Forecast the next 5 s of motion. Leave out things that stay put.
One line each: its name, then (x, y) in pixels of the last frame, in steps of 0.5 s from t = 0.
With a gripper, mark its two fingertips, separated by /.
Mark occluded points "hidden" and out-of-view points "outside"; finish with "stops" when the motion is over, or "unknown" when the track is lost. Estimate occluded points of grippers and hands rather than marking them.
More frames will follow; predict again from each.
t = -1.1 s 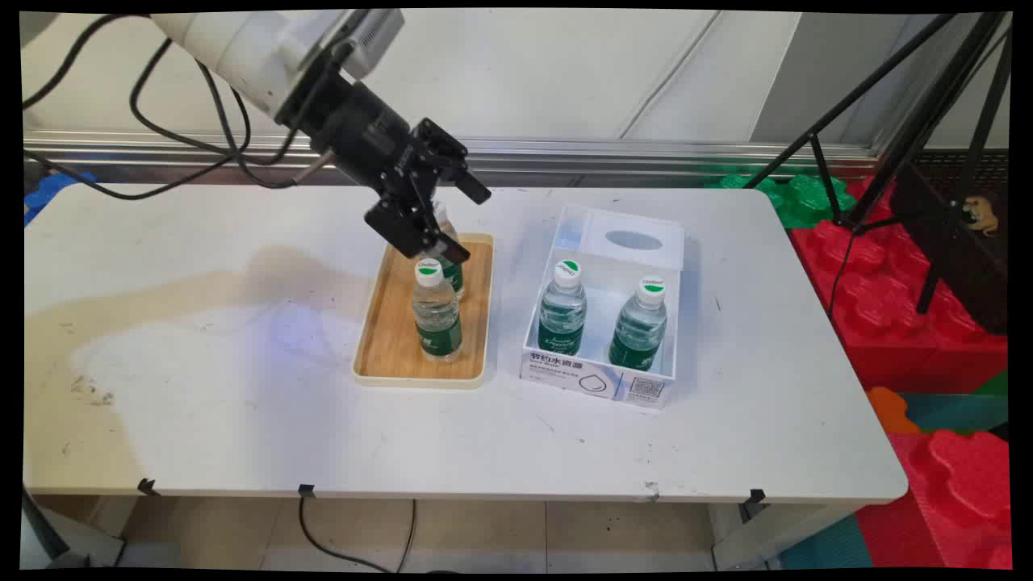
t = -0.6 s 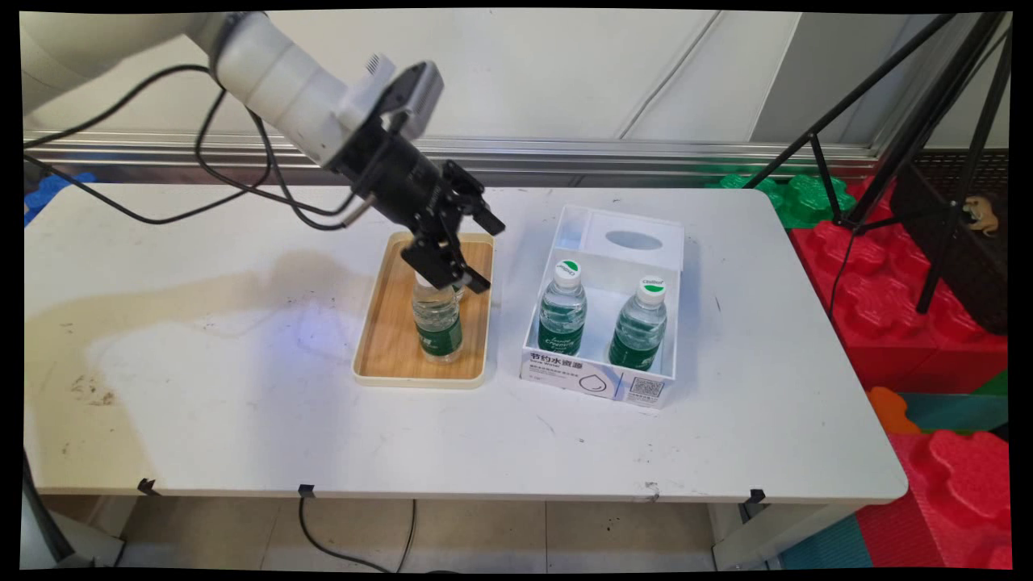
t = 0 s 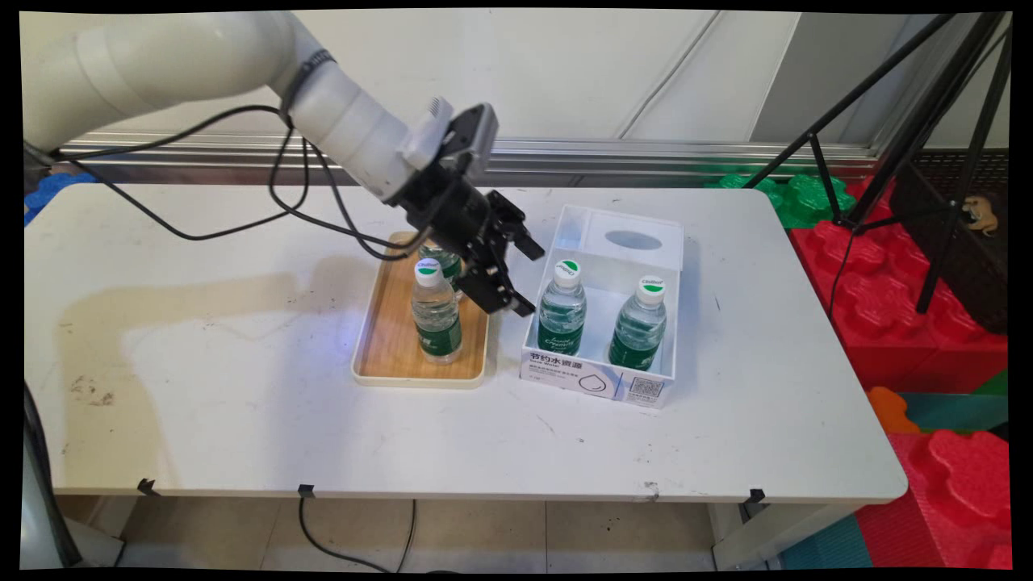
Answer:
water bottle with green label: (562, 313) (562, 313) (563, 313) (570, 307) (570, 295) (556, 270) (518, 229) (478, 187) (437, 145) (385, 119) (362, 120)
black two-finger gripper: (531, 311)/(541, 253) (554, 326)/(561, 274) (575, 333)/(579, 286) (586, 327)/(588, 291) (587, 311)/(589, 276) (577, 287)/(579, 250) (538, 246)/(541, 210) (496, 203)/(501, 168) (455, 160)/(462, 126) (405, 133)/(409, 100) (382, 132)/(385, 100)

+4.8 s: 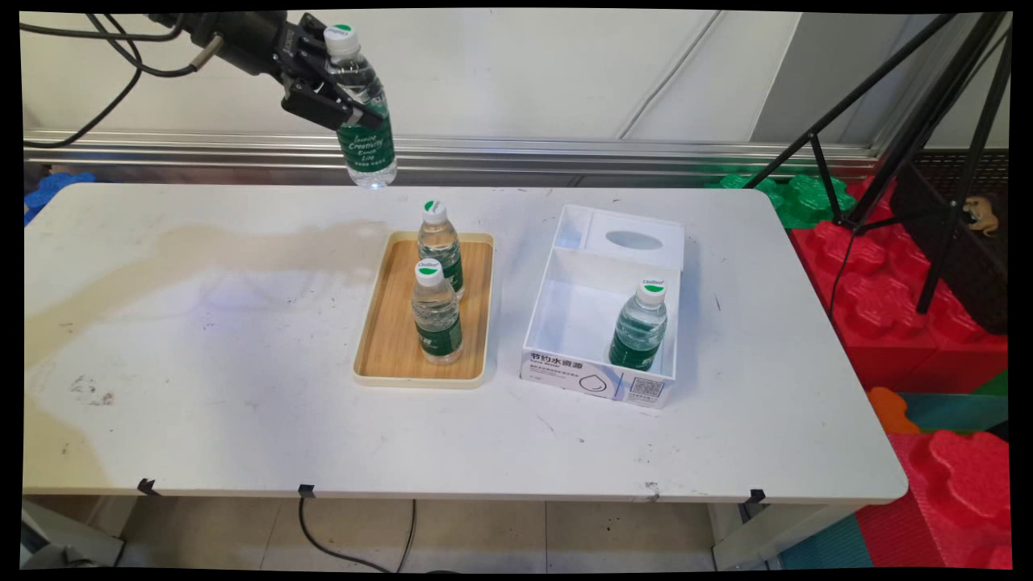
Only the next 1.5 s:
water bottle with green label: (360, 110) (364, 135) (382, 179) (400, 203)
black two-finger gripper: (381, 123)/(384, 90) (384, 145)/(386, 115) (400, 187)/(402, 158) (414, 212)/(417, 184)

